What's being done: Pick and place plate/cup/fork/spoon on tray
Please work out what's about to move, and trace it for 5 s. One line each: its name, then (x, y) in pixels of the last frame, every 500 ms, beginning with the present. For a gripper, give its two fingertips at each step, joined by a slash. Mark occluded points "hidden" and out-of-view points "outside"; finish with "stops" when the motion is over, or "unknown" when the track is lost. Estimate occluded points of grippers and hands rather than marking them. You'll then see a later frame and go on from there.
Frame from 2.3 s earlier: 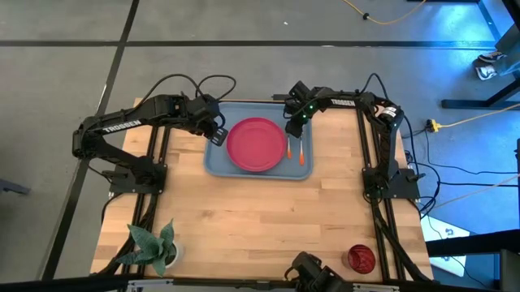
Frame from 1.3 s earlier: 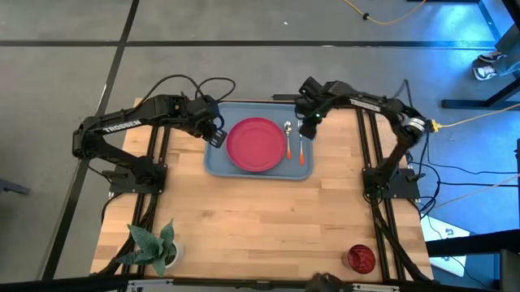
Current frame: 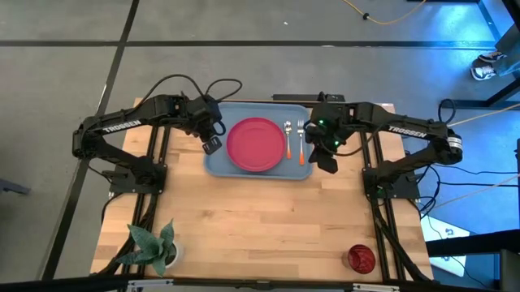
robot's right gripper: (309, 162)/(309, 162) (307, 162)/(307, 162) (306, 162)/(306, 162) (302, 161)/(302, 161) (307, 184)/(306, 182) (350, 215)/(348, 212) (352, 235)/(351, 230) (355, 243)/(354, 239) (354, 247)/(353, 242) (355, 251)/(354, 247) (356, 247)/(355, 243)

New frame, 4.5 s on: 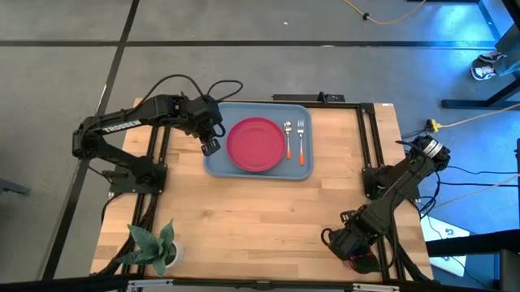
red translucent cup: (359, 259) (357, 256) (358, 256) (356, 254) (355, 253) (350, 244) (325, 220) (302, 202) (285, 190) stops
robot's right gripper: (355, 251)/(354, 247) (356, 247)/(355, 243) (354, 250)/(352, 245) (351, 243)/(350, 239) (351, 241)/(350, 237) (351, 234)/(350, 230) (329, 216)/(329, 216) (294, 185)/(295, 185) (290, 184)/(290, 183) (286, 185)/(287, 184) (284, 185)/(286, 181)

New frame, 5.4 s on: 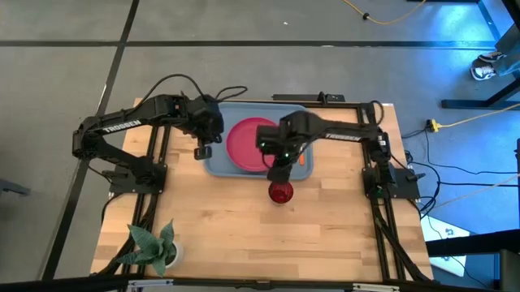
robot's left gripper: (217, 137)/(217, 139) (234, 141)/(234, 143) (248, 150)/(247, 152) (261, 177)/(259, 179) (266, 196)/(266, 197) (269, 197)/(268, 197) (272, 193)/(272, 193) (272, 192)/(272, 192) (272, 192)/(271, 193) (271, 196)/(268, 199) (273, 199)/(271, 202)
robot's right gripper: (281, 171)/(282, 167) (285, 165)/(287, 161) (303, 177)/(303, 173) (310, 182)/(310, 177) stops

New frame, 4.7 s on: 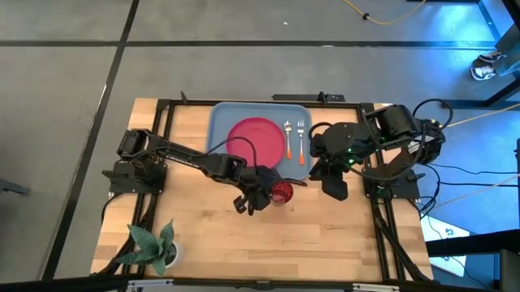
red translucent cup: (280, 192) (280, 192) (280, 192) (280, 192) (279, 192) (278, 190) (276, 185) (265, 165) (235, 131) hidden hidden
robot's left gripper: (272, 199)/(269, 202) (274, 198)/(271, 200) (274, 198)/(271, 200) (273, 198)/(271, 200) (274, 199)/(272, 202) (274, 199)/(272, 201) (273, 199)/(272, 200) (266, 175)/(266, 175) (236, 130)/(236, 130) (233, 111)/(233, 112) (237, 115)/(237, 115)
robot's right gripper: (310, 180)/(310, 175) (310, 180)/(310, 175) (310, 180)/(310, 175) (310, 180)/(310, 175) (310, 180)/(310, 175) (310, 180)/(310, 175) (310, 180)/(310, 175) (310, 180)/(310, 175) (304, 167)/(305, 162) stops

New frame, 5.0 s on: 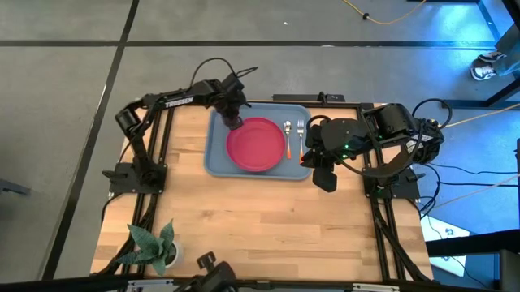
red translucent cup: hidden hidden hidden hidden (227, 111) (227, 111) (227, 111) (226, 112) (225, 117) (224, 125) (225, 134)
blue tray: (258, 140) (258, 140) (258, 140) (258, 140) (258, 140) (258, 140) (258, 140) (258, 141) (258, 146) (258, 154) (260, 164)
pink plate: (256, 144) (256, 144) (256, 144) (256, 144) (256, 144) (256, 144) (256, 144) (255, 145) (255, 150) (255, 158) (256, 169)
orange-handled spoon: (288, 140) (288, 140) (288, 140) (288, 140) (288, 140) (288, 140) (288, 140) (288, 140) (288, 145) (288, 152) (290, 163)
orange-handled fork: (301, 142) (301, 142) (301, 142) (301, 142) (301, 142) (301, 142) (301, 142) (301, 143) (301, 148) (301, 156) (303, 167)
robot's left gripper: (237, 115)/(237, 115) (235, 113)/(236, 114) (232, 115)/(234, 116) (232, 107)/(234, 109) (220, 129)/(221, 131) (215, 157)/(215, 157) (212, 169)/(212, 169) (211, 171)/(211, 171) (211, 174)/(211, 174) (210, 186)/(210, 186) (207, 197)/(207, 197)
robot's right gripper: (301, 165)/(302, 160) (301, 165)/(302, 160) (301, 165)/(302, 160) (304, 165)/(304, 160) (305, 163)/(307, 160) (297, 169)/(297, 169) (292, 174)/(292, 174) (295, 176)/(295, 176) (301, 178)/(301, 178) (302, 188)/(302, 188) (303, 201)/(303, 200)

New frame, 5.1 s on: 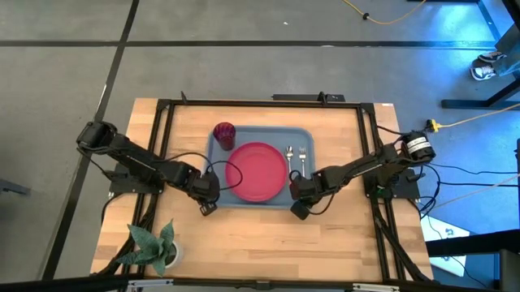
red translucent cup: (225, 136) (224, 145) stops
blue tray: (260, 166) (259, 176) (258, 180) stops
pink plate: (256, 171) (256, 181) (256, 185) stops
orange-handled spoon: (290, 165) (290, 174) (290, 178) stops
orange-handled fork: (303, 170) (304, 178) (304, 183) stops
robot's left gripper: (207, 198)/(207, 198) (210, 210)/(210, 210) (209, 211)/(209, 211) (211, 208)/(211, 208) (218, 185)/(218, 185) (193, 159)/(193, 159) (182, 156)/(182, 156) (188, 163)/(188, 163) (193, 166)/(193, 166) (199, 173)/(199, 173) (202, 177)/(202, 177)
robot's right gripper: (303, 203)/(303, 203) (305, 211)/(305, 211) (304, 217)/(304, 217) (300, 212)/(300, 212) (306, 187)/(306, 187) (333, 162)/(333, 162) (343, 160)/(343, 159) (342, 166)/(342, 166) (336, 178)/(336, 178) (334, 186)/(334, 186) (332, 187)/(332, 187)

